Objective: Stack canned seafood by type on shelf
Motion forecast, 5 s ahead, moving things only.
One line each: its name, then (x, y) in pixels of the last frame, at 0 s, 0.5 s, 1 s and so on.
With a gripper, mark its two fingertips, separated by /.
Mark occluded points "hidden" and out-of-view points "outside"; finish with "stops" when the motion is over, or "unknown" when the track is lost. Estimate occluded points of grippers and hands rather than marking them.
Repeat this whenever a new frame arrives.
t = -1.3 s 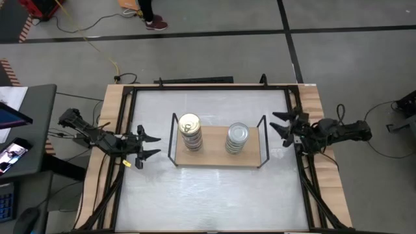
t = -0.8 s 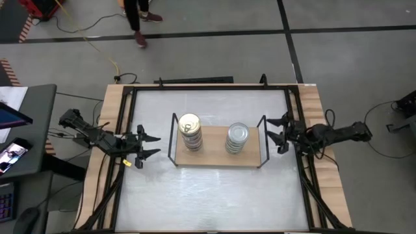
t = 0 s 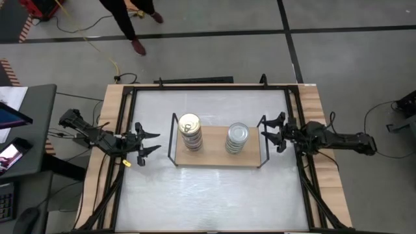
robot's right gripper: (261, 132)/(261, 122) (261, 134)/(261, 124) (266, 146)/(264, 134) (273, 143)/(271, 131) (272, 142)/(270, 130) (269, 141)/(268, 129) (268, 142)/(267, 131) stops

